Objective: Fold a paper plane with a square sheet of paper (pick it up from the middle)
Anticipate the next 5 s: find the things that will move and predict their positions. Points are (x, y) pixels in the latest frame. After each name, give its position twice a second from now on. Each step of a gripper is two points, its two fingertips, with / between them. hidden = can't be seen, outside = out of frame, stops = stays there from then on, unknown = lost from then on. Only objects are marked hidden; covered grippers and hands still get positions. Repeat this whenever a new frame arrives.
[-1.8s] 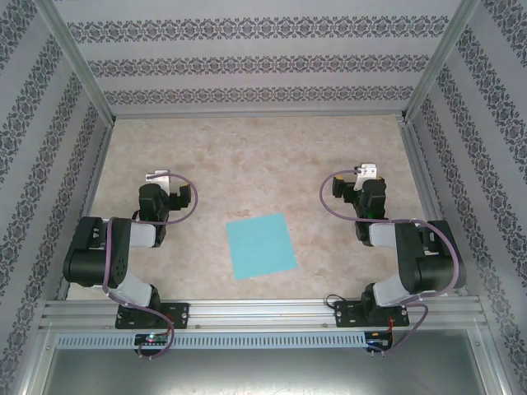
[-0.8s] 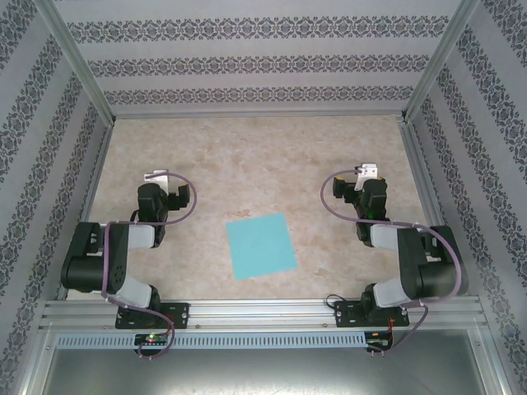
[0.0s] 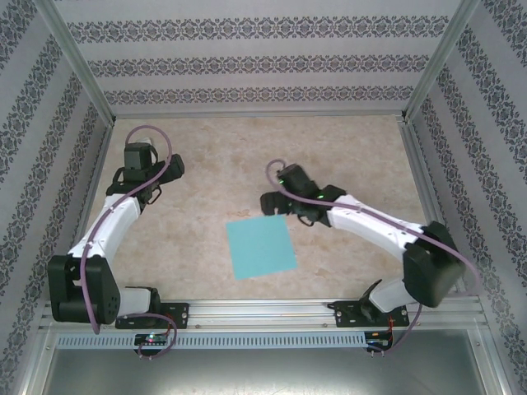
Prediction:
light blue paper sheet: (261, 245) (261, 245) (278, 228) (287, 216) (296, 204) (310, 211) stops
robot's left gripper: (148, 171)/(176, 162) (157, 175)/(184, 166) (163, 178)/(188, 169) (173, 180)/(196, 170) (197, 189)/(220, 179) (230, 202)/(250, 191) (232, 197)/(253, 185) (232, 200)/(253, 188) (233, 200)/(253, 187) stops
robot's right gripper: (268, 201)/(295, 198) (256, 231)/(277, 227) (271, 200)/(291, 202) (284, 180)/(304, 182) (295, 189)/(315, 194) (305, 206)/(331, 213) (295, 209)/(322, 206) (297, 212)/(320, 211) (301, 210)/(320, 209) (297, 206)/(321, 206) (300, 205)/(320, 206)

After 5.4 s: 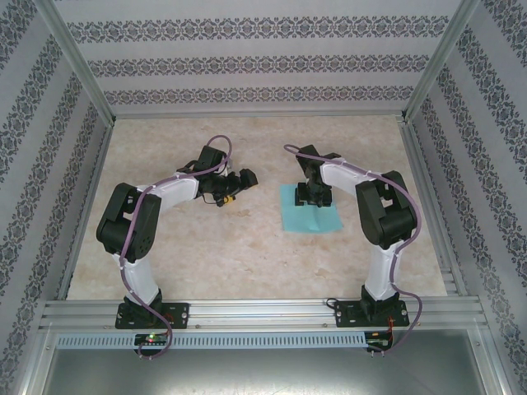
light blue paper sheet: (310, 208) (308, 209) (306, 209) (288, 203) (254, 192) (250, 198) (254, 199) (257, 201) (261, 201) (265, 200) (265, 203)
robot's left gripper: (236, 198)/(256, 185) (236, 198)/(256, 185) (236, 199)/(256, 186) (235, 199)/(254, 185) (231, 203)/(244, 185) (238, 200)/(245, 189) (241, 199)/(245, 191) (244, 198)/(244, 197) (263, 193)/(263, 192) (266, 190)/(267, 189) (261, 198)/(262, 198)
robot's right gripper: (302, 205)/(319, 206) (295, 210)/(320, 211) (298, 216)/(317, 217) (292, 213)/(299, 215) (255, 196)/(259, 200) (254, 203)/(258, 208) (253, 203)/(258, 208) (257, 203)/(265, 213) (278, 193)/(293, 204) (281, 196)/(297, 207) (270, 198)/(284, 206)

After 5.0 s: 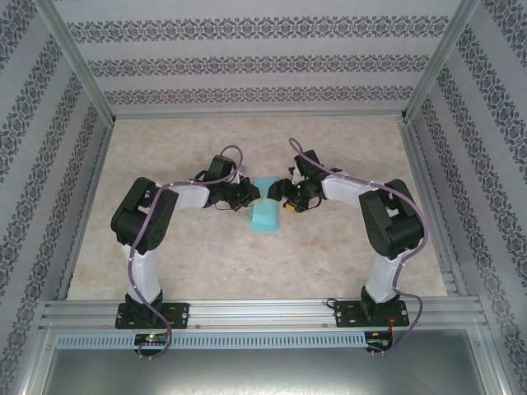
robot's left gripper: (261, 198)/(262, 198) (250, 205)/(258, 200) (232, 193)/(244, 185) (232, 194)/(244, 187) (234, 199)/(245, 194) (234, 200)/(241, 195) (240, 198)/(245, 195) (246, 199)/(251, 195) (255, 200)/(259, 197) (257, 201)/(260, 199) (255, 206)/(257, 205)

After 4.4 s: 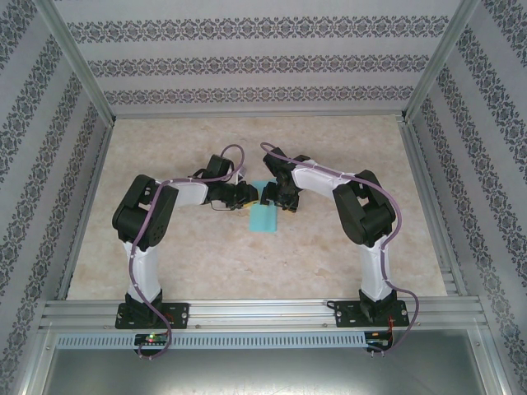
robot's left gripper: (256, 202)/(260, 199) (255, 206)/(258, 205) (255, 207)/(255, 207) stops
robot's right gripper: (269, 207)/(286, 212) (269, 207)/(286, 212) (268, 205)/(286, 209) (273, 195)/(278, 197) (266, 203)/(266, 203) (269, 206)/(269, 206) (286, 206)/(286, 206) (267, 202)/(267, 202) (287, 194)/(288, 194) (271, 194)/(271, 194) (282, 189)/(282, 189)

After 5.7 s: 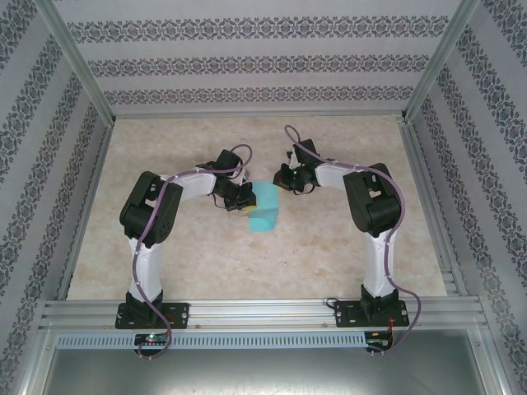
light blue paper sheet: (263, 206) (263, 205) (263, 205) (263, 205) (263, 205) (263, 205) (263, 206) (262, 207) (258, 210) (254, 212) (251, 214)
robot's left gripper: (253, 209)/(254, 209) (253, 210)/(254, 210) (253, 210)/(254, 210) (253, 210)/(254, 210) (253, 211)/(254, 210) (253, 211)/(254, 210) (253, 211)/(254, 210) (249, 211)/(249, 210) (248, 208)/(249, 207) (261, 202)/(261, 201) (265, 204)/(265, 204)
robot's right gripper: (276, 183)/(276, 183) (287, 176)/(287, 176) (269, 209)/(269, 209) (270, 217)/(270, 217) (282, 229)/(282, 229) (268, 218)/(268, 218) (278, 234)/(278, 234) (282, 215)/(282, 215) (265, 215)/(265, 215) stops

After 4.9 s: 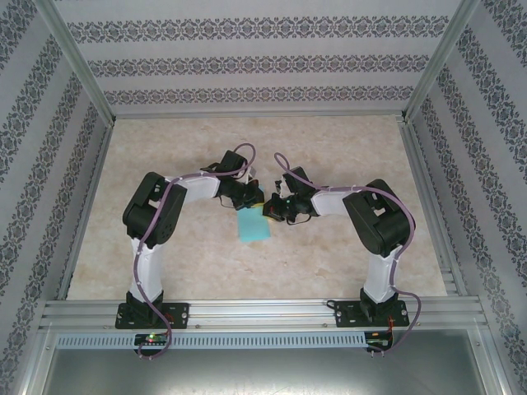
robot's left gripper: (264, 203)/(264, 203) (263, 206)/(264, 206) (263, 206)/(264, 206) (263, 206)/(264, 206) (264, 206)/(264, 206) (265, 204)/(267, 203) (264, 202)/(265, 202) (255, 192)/(256, 192) (241, 175)/(242, 174) (218, 174)/(231, 169) (202, 194)/(224, 185)
robot's right gripper: (263, 215)/(263, 215) (263, 215)/(263, 216) (266, 228)/(266, 228) (272, 239)/(272, 239) (265, 224)/(265, 224) (265, 224)/(266, 224) (266, 225)/(266, 225) (268, 225)/(268, 225) (267, 228)/(267, 228) (258, 215)/(260, 216) (251, 203)/(256, 205)

